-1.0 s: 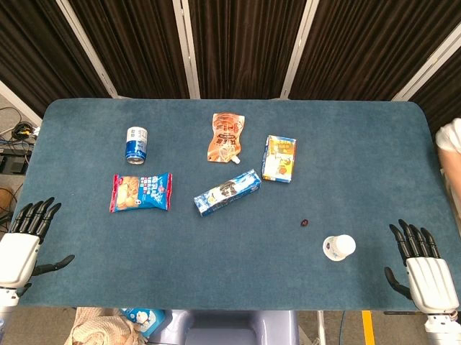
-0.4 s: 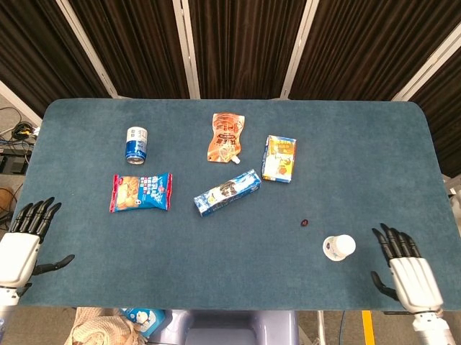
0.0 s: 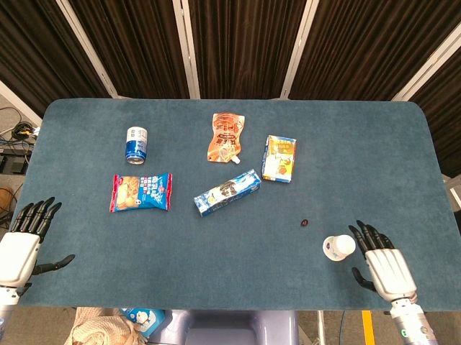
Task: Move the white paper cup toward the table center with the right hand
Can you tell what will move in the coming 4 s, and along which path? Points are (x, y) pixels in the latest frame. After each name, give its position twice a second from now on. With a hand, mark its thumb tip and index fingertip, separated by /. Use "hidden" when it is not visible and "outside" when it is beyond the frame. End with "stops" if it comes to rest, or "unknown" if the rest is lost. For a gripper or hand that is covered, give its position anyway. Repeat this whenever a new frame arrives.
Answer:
white paper cup: (339, 247) (339, 247) (338, 248) (332, 245) (319, 229) (316, 221) (305, 221) stops
right robot hand: (354, 269)/(349, 226) (348, 269)/(343, 229) (343, 265)/(338, 234) (335, 255)/(331, 236) (322, 239)/(318, 221) (318, 230)/(315, 213) (308, 229)/(304, 212) (317, 232)/(311, 197) (341, 236)/(336, 198)

